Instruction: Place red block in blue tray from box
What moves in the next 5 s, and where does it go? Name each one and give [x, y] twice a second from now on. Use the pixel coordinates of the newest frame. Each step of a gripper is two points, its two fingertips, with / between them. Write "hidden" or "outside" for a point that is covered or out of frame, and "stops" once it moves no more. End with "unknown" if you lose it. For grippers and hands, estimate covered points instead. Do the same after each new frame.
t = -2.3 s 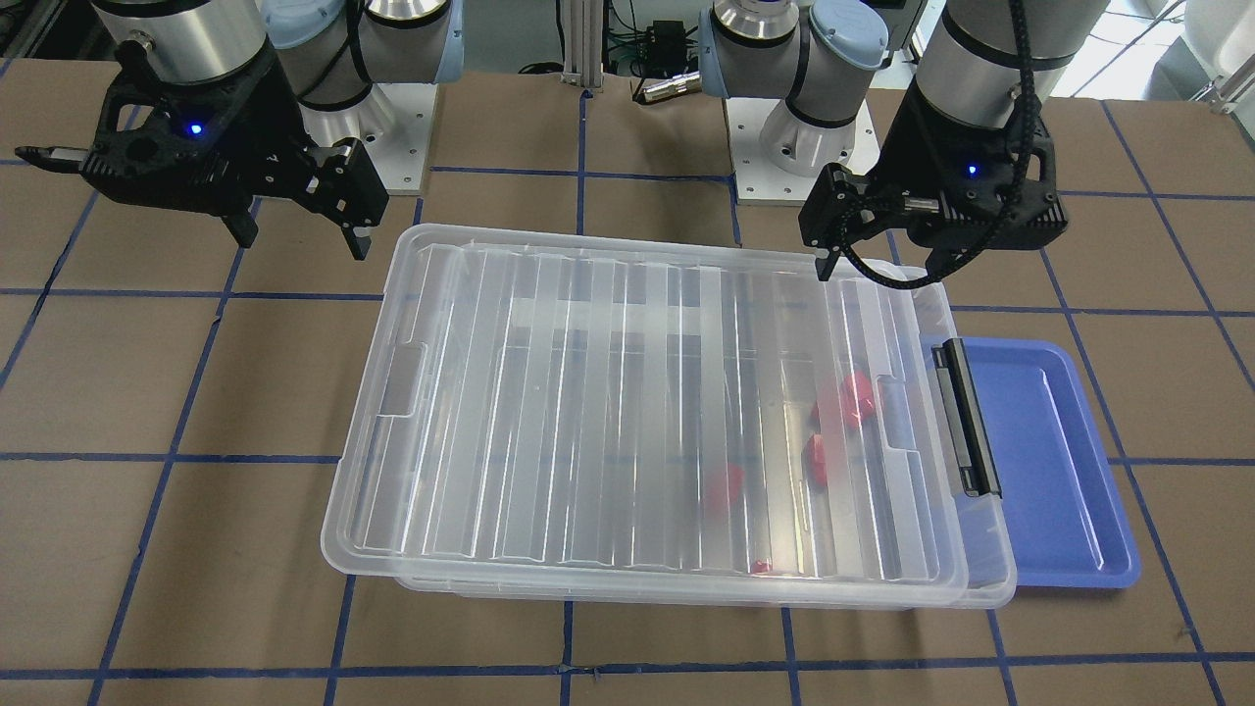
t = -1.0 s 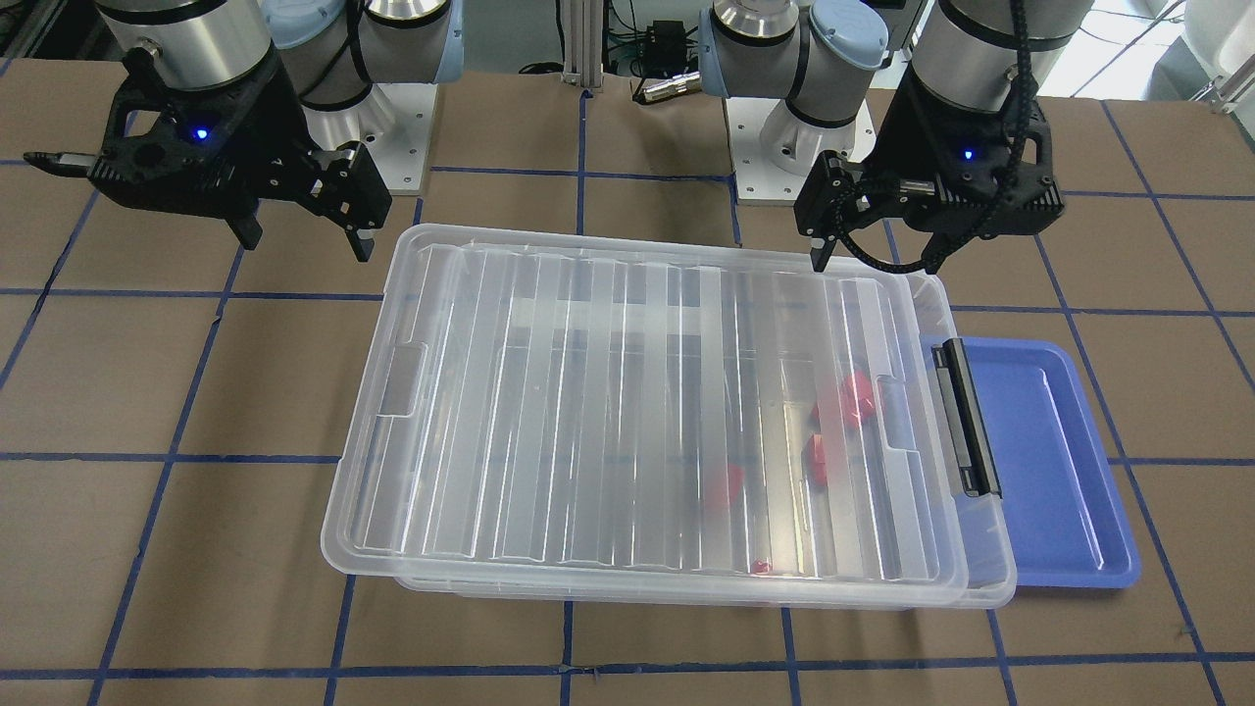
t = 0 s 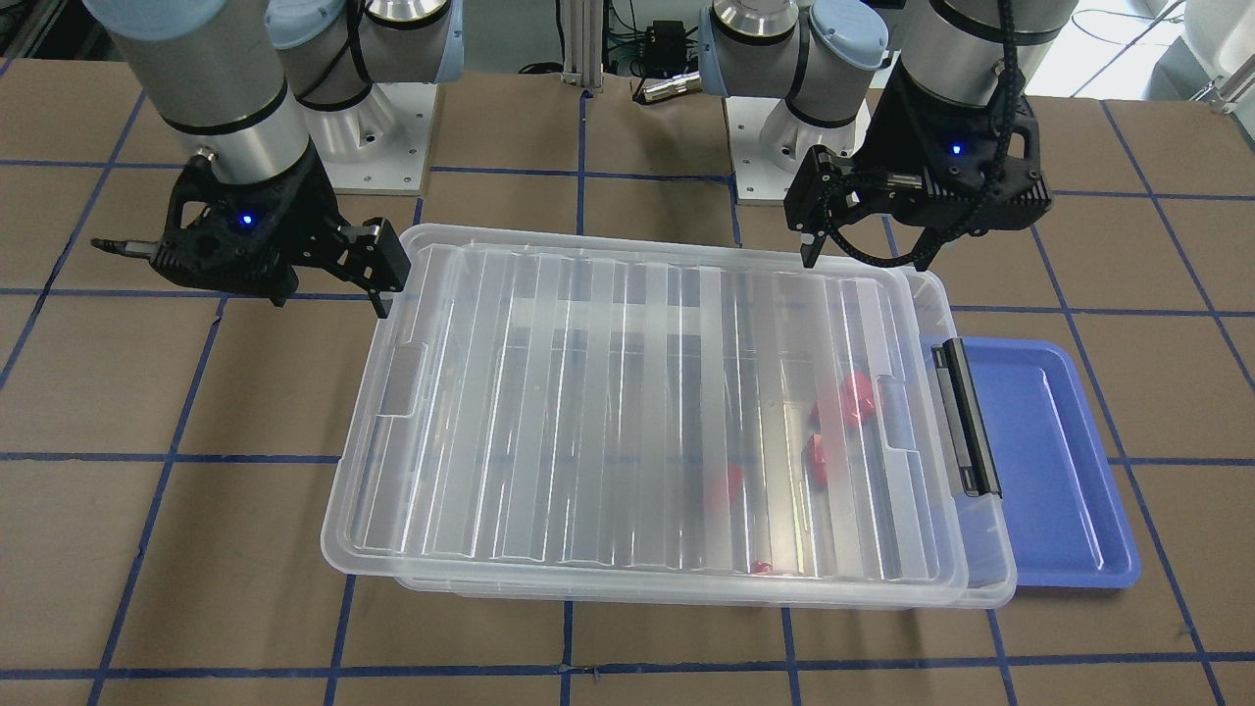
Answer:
clear plastic box lid: [647, 410] [647, 410] [628, 410] [572, 410] [524, 409] [480, 409] [436, 408] stops
robot's left gripper: [912, 262]/[812, 259] [913, 259]/[813, 256] [916, 260]/[816, 256] [918, 262]/[816, 259] [916, 258]/[815, 255] [913, 257]/[813, 254] [909, 261]/[810, 258] [899, 291]/[806, 288] [880, 381]/[796, 376] [879, 414]/[802, 410] [868, 412]/[797, 417]
robot's right gripper: [388, 326]/[296, 315] [405, 371]/[320, 364] [391, 381]/[305, 374] [319, 387]/[229, 370] [219, 390]/[130, 361] [168, 388]/[80, 357] [161, 371]/[70, 339] [246, 330]/[143, 317] [326, 279]/[228, 269] [299, 262]/[199, 243] [299, 264]/[200, 244]

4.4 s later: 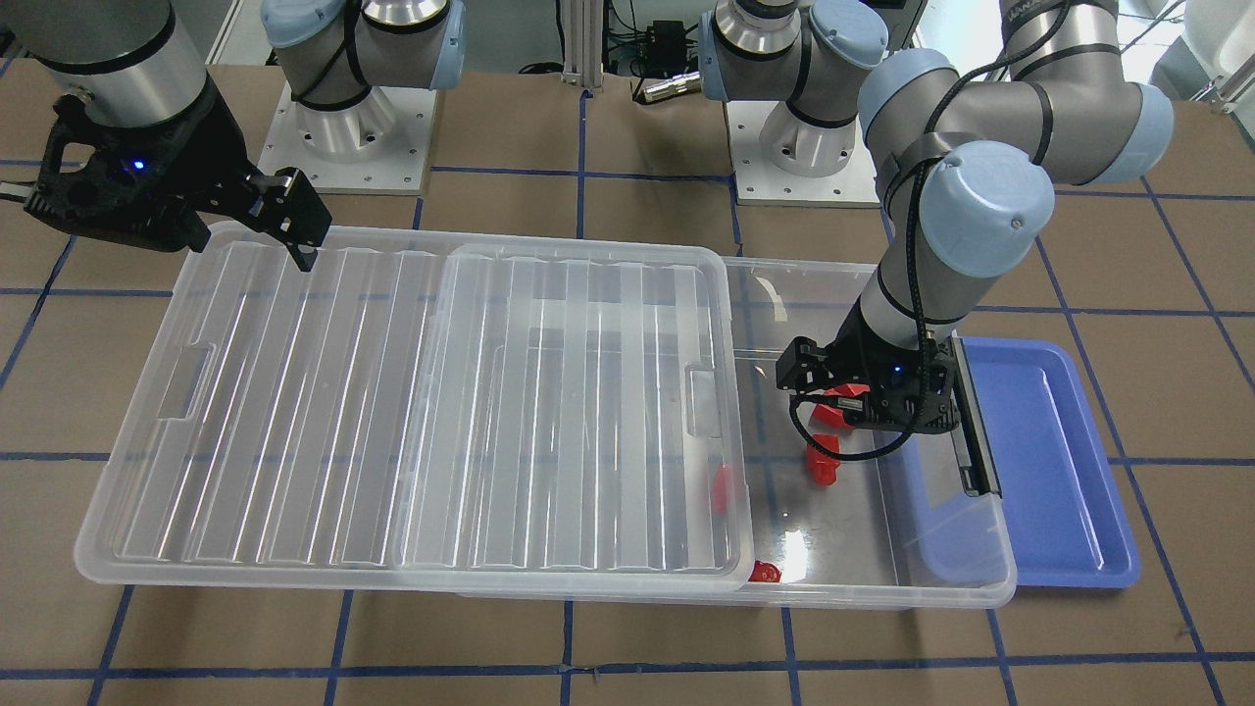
red block: [822, 459] [822, 459] [822, 459] [824, 460] [826, 460] [831, 453] [903, 406] [981, 369] [1057, 410] [1033, 454] [1012, 457]
robot's left gripper: [878, 412]/[799, 407] [873, 413]/[801, 417] [857, 424]/[788, 426] [853, 450]/[787, 449] [831, 461]/[802, 460] [836, 445]/[810, 445] [862, 386]/[833, 387] [993, 359]/[958, 356] [1071, 403]/[1042, 397] [1037, 454]/[1011, 448] [1076, 408]/[1012, 391]
robot's right gripper: [301, 262]/[202, 243] [298, 264]/[199, 245] [298, 263]/[200, 244] [299, 264]/[201, 245] [299, 265]/[200, 245] [298, 265]/[199, 245] [298, 266]/[199, 247] [276, 278]/[176, 260] [169, 298]/[70, 283] [114, 310]/[23, 306] [132, 318]/[47, 314]

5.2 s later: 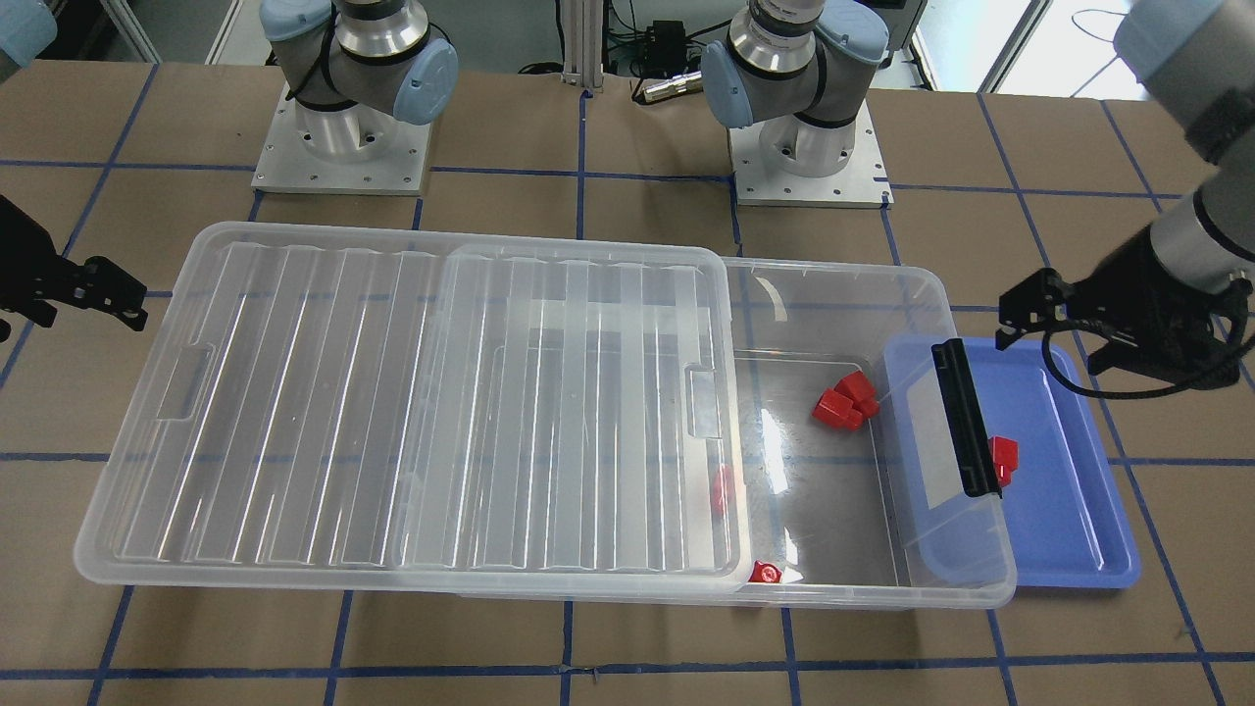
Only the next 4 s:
clear plastic box lid: [433, 408] [455, 408] [468, 408] [480, 408] [546, 411] [614, 412] [626, 413] [637, 413] [645, 414]
robot's left gripper: [1081, 369]/[997, 347] [895, 255]/[799, 247] [882, 257]/[787, 256] [914, 287]/[818, 289] [911, 297]/[816, 299] [907, 277]/[813, 279] [921, 262]/[825, 264] [923, 269]/[826, 269] [935, 270]/[838, 273]
robot's right gripper: [139, 322]/[54, 319] [176, 336]/[88, 336] [184, 354]/[97, 355] [195, 361]/[109, 364] [270, 362]/[184, 372] [344, 364]/[257, 375] [352, 365]/[265, 376] [312, 331]/[212, 335] [299, 284]/[194, 280]

